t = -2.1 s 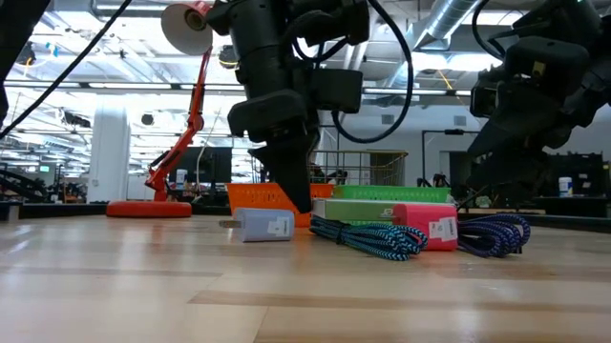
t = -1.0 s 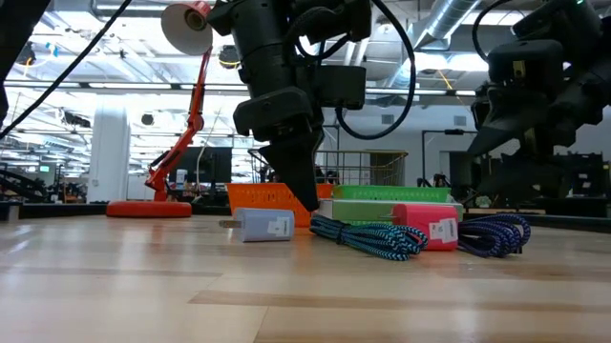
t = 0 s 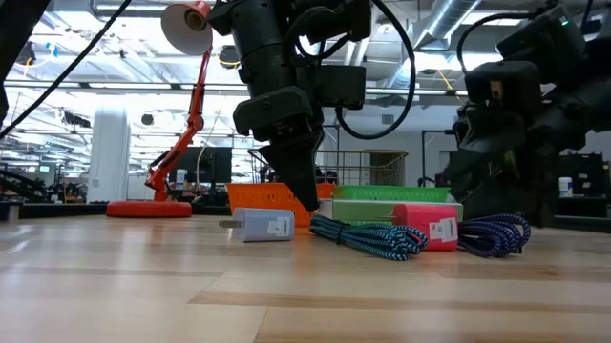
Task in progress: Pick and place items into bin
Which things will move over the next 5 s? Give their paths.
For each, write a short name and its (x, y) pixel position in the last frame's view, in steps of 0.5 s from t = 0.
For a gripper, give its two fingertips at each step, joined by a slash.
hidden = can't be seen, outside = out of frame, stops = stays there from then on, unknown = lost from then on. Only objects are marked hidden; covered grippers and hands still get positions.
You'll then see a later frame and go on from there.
green and white box: (390, 212) (390, 212) (395, 212) (401, 212) (403, 212) (404, 212) (406, 212) (409, 212) (408, 209) (403, 207) (399, 179)
robot's left gripper: (315, 209)/(315, 209) (316, 209)/(316, 209) (322, 207)/(322, 207) (328, 204)/(328, 204) (337, 201)/(337, 201) (328, 205)/(328, 205) (332, 218)/(332, 218) (345, 213)/(345, 213) (346, 212)/(346, 212) (346, 211)/(346, 211) (345, 165)/(345, 165)
robot's right gripper: (438, 184)/(448, 218) (426, 189)/(437, 224) (422, 189)/(432, 224) (422, 189)/(432, 224) (422, 189)/(432, 224) (422, 189)/(432, 223) (422, 190)/(432, 224) (422, 189)/(432, 223) (424, 198)/(429, 216) (424, 206)/(426, 211) (422, 175)/(423, 180)

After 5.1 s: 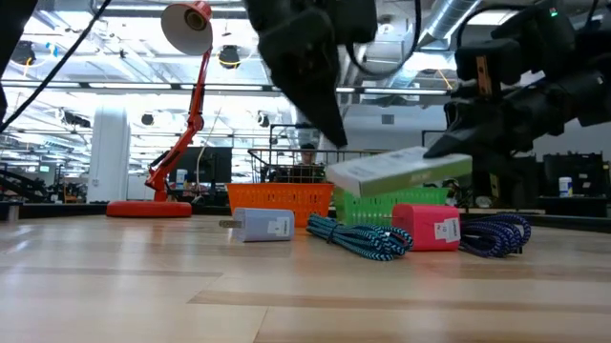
green and white box: (398, 171) (392, 139) (393, 145) (394, 150) (396, 156) (402, 163) (405, 171) (402, 172) hidden hidden hidden
robot's left gripper: (344, 145)/(344, 145) (328, 69)/(328, 69) (319, 41)/(319, 41) (319, 41)/(319, 41) (319, 40)/(319, 40) (319, 40)/(319, 40) (319, 40)/(319, 40) (319, 40)/(319, 40) (318, 41)/(318, 41) (317, 40)/(317, 40) (300, 23)/(300, 23)
robot's right gripper: (420, 165)/(421, 170) (413, 135)/(414, 139) (412, 148)/(413, 151) (413, 145)/(414, 151) (411, 141)/(413, 148) (410, 139)/(412, 146) (408, 135)/(413, 150) (407, 130)/(411, 147) (408, 132)/(412, 148) (405, 123)/(408, 138) (408, 114)/(409, 131)

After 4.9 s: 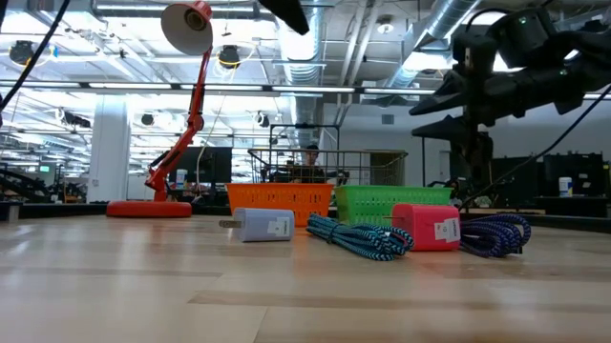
purple braided cable: (480, 234) (480, 234) (480, 234) (480, 234) (480, 234) (480, 234) (480, 234) (484, 235) (482, 224) (440, 172) (370, 87)
robot's left gripper: (305, 31)/(305, 31) (266, 2)/(266, 2) outside outside outside outside outside stops
robot's right gripper: (407, 116)/(408, 132) (412, 110)/(411, 127) (424, 98)/(421, 119) (439, 90)/(438, 113) (414, 105)/(421, 120) (412, 169)/(425, 179) (410, 217)/(432, 226) (413, 249)/(438, 256) (432, 253)/(433, 253) (408, 168)/(409, 169) (355, 93)/(355, 93)

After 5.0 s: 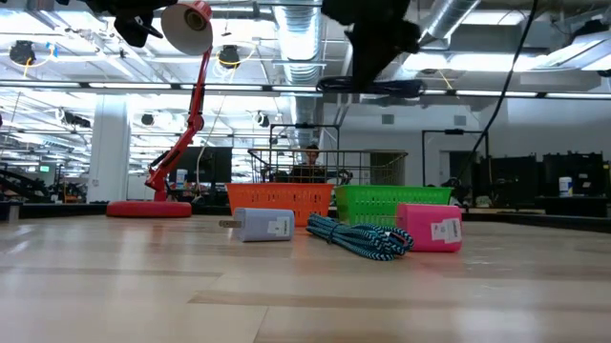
purple braided cable: (370, 87) (357, 106) (344, 125) hidden hidden hidden hidden hidden hidden hidden hidden
teal braided cable: (360, 238) (360, 238) (360, 238) (360, 238) (360, 238) (360, 238) (360, 238) (360, 238) (361, 238) (360, 237) (347, 204)
robot's left gripper: outside outside outside outside (176, 2)/(176, 2) (175, 6)/(175, 6) (171, 22)/(171, 22) (152, 26)/(152, 26) (146, 18)/(146, 18) stops
robot's right gripper: (355, 93)/(355, 93) (349, 108)/(349, 108) (338, 127)/(339, 127) (326, 127)/(327, 127) (323, 126)/(327, 126) (316, 112)/(323, 116) (308, 87)/(328, 100) (306, 163)/(331, 168) (317, 239)/(349, 238) (326, 248)/(339, 247) (318, 230)/(319, 230)

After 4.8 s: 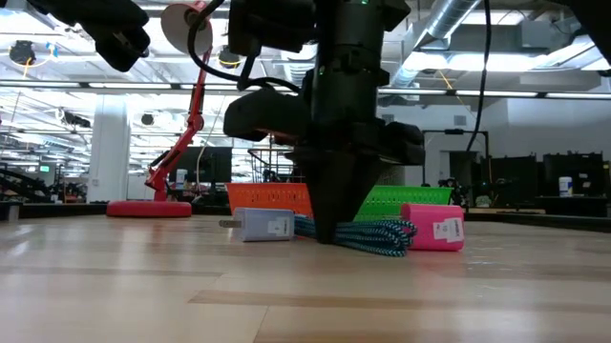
teal braided cable: (351, 234) (341, 157) (321, 98) (325, 122) (329, 131) hidden hidden hidden hidden hidden hidden
robot's left gripper: (146, 17)/(146, 17) (146, 17)/(146, 17) (147, 12)/(147, 12) outside (167, 8)/(167, 8) (181, 23)/(181, 23) (181, 24)/(181, 24) (184, 1)/(184, 1) (206, 3)/(206, 3) (213, 5)/(213, 5) outside
robot's right gripper: (321, 245)/(323, 245) (322, 168)/(322, 168) (315, 106)/(315, 106) (318, 125)/(318, 125) (328, 134)/(330, 134) (336, 136)/(338, 136) (331, 117)/(332, 120) (329, 85)/(326, 91) (349, 45)/(342, 65) (402, 78)/(389, 82) (456, 33)/(443, 42)

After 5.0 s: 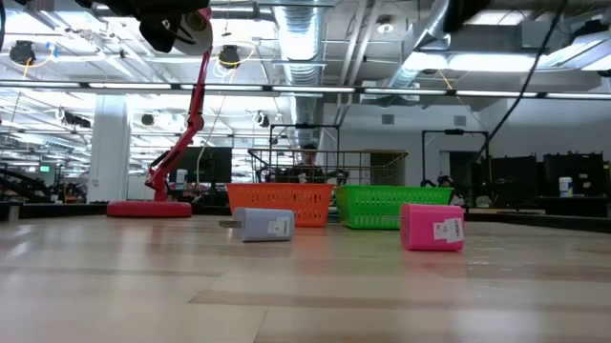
robot's right gripper: (456, 33)/(443, 42) (457, 98)/(448, 106) (464, 161)/(450, 164) (479, 206)/(467, 207) (471, 253)/(462, 249) (483, 260)/(468, 253) (477, 262)/(456, 253) (462, 260)/(442, 251) (443, 254)/(423, 244) (434, 252)/(414, 243) (432, 251)/(418, 245)

